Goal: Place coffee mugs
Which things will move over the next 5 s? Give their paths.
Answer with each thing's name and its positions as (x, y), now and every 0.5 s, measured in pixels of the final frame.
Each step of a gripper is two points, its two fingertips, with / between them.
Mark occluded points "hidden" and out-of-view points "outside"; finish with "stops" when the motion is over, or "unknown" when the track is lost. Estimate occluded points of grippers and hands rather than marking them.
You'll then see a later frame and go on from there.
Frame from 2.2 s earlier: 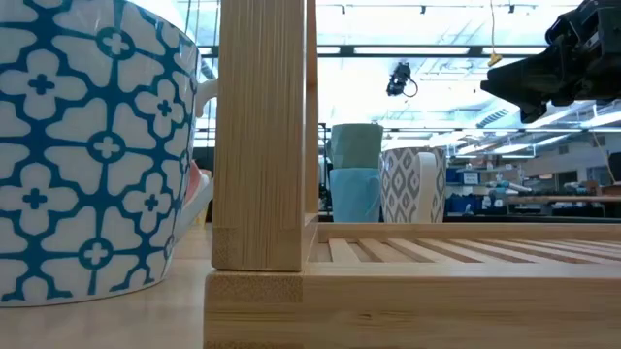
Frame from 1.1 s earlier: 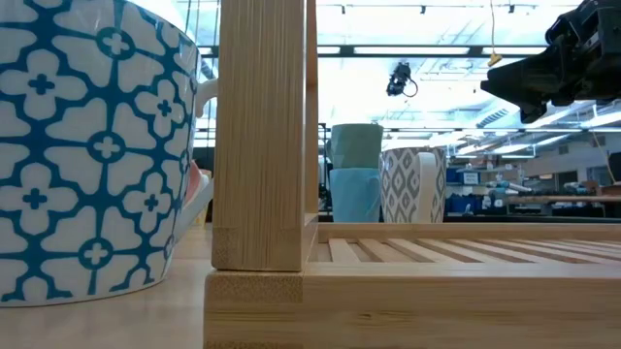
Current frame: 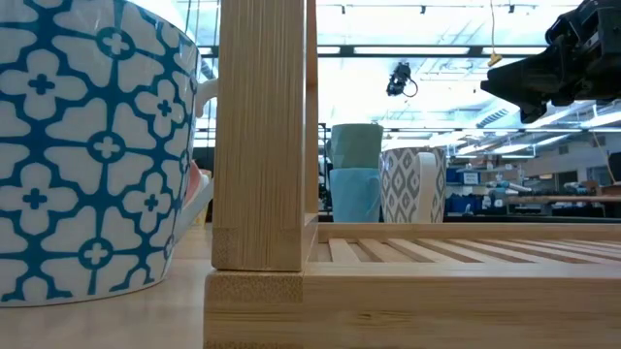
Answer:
left gripper: outside outside outside outside outside outside (185, 23)/(175, 33) (214, 76)/(194, 80) (208, 127)/(184, 125) (195, 150)/(170, 148) (191, 169)/(166, 167)

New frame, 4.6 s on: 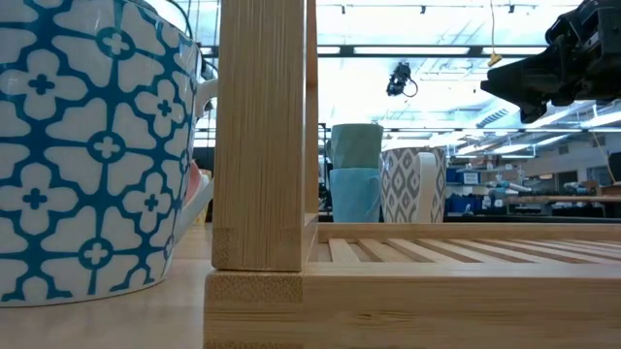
yellow patterned mug: (196, 199) (196, 199) (196, 199) (196, 199) (196, 197) (198, 195) (204, 180) hidden hidden (318, 5) hidden
left gripper: (192, 155)/(167, 153) (191, 172)/(167, 170) (192, 183)/(172, 181) (190, 186)/(181, 185) (190, 185)/(184, 184) (193, 185)/(188, 184) (199, 169)/(194, 168) (222, 123)/(217, 123) (267, 52)/(262, 52) (306, 0)/(301, 0) outside

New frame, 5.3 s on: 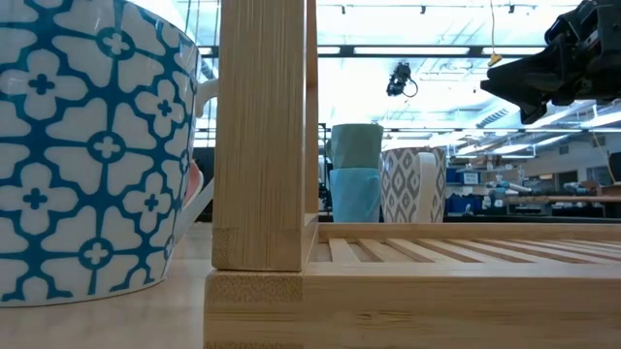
yellow patterned mug: hidden hidden (438, 22) (422, 71) (404, 131) (376, 160) (370, 162) (371, 164) (372, 174) stops
bamboo slatted rack: (412, 250) (412, 250) (412, 250) (412, 250) (412, 250) (405, 246) stops
left gripper: outside (427, 0)/(422, 0) (425, 8)/(420, 9) (411, 56)/(406, 58) (394, 114)/(389, 116) (370, 141)/(364, 142) (366, 142)/(360, 144) (368, 142)/(359, 144) (375, 139)/(355, 142) (378, 133)/(357, 137) (383, 119)/(362, 126)

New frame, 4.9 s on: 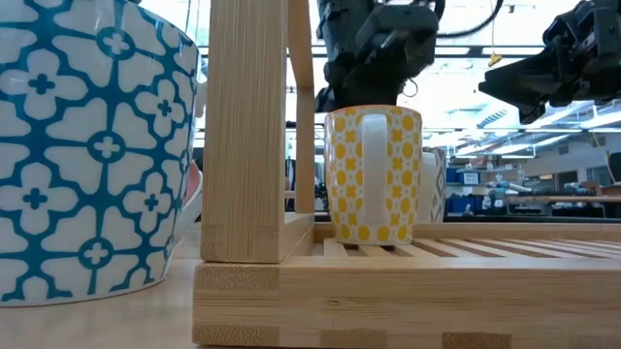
left gripper: (380, 128)/(358, 133) (395, 81)/(376, 97) (359, 17)/(348, 40) (281, 33)/(269, 47) (216, 59)/(200, 67) (189, 84)/(171, 88) (185, 91)/(166, 94) stops
right gripper: (478, 87)/(485, 76) (478, 74)/(485, 61) (478, 66)/(484, 51) (458, 43)/(461, 29) (417, 41)/(413, 29) (376, 65)/(369, 58) (352, 101)/(347, 95) (351, 119)/(348, 115) (355, 132)/(354, 130) (357, 140)/(358, 139) (359, 140)/(360, 139)

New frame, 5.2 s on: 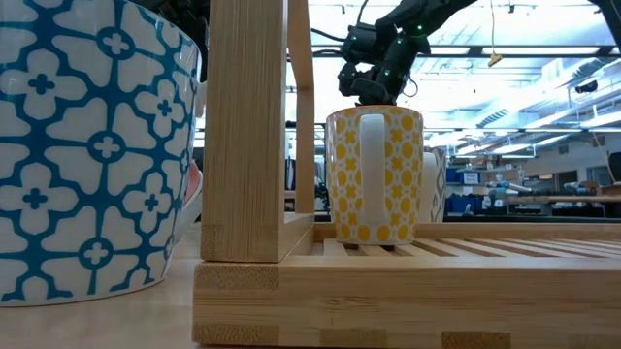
yellow patterned mug: (374, 174) (374, 174) (374, 174) (374, 174) (374, 174) (374, 174) (374, 174) (374, 174) (372, 174) (368, 174) (361, 174)
green faceted mug: hidden (346, 122) (356, 64) (386, 21) (406, 2) hidden (564, 52) (523, 127) (490, 163) (480, 177) (469, 178)
right gripper: (359, 140)/(360, 139) (351, 108)/(353, 107) (362, 51)/(365, 48) (374, 23)/(376, 19) outside outside outside (529, 106)/(534, 100) (495, 142)/(498, 139) (483, 158)/(486, 155) (472, 161)/(476, 158)

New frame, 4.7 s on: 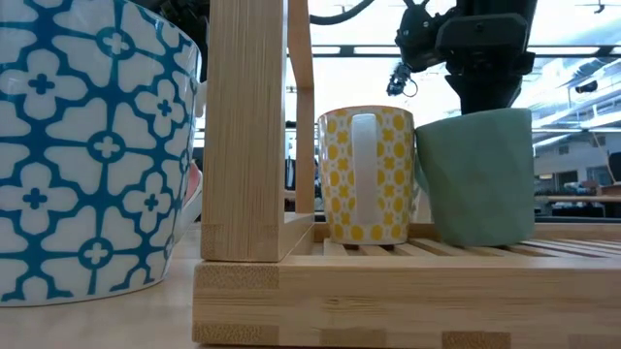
right gripper: (479, 159)/(483, 156) (469, 162)/(473, 159) (468, 160)/(474, 157) (466, 159)/(476, 155) (463, 141)/(472, 136) (451, 95)/(451, 88) (436, 74)/(427, 64) (423, 105)/(415, 98) (408, 147)/(407, 143) (404, 164)/(403, 160) (399, 178)/(398, 175)

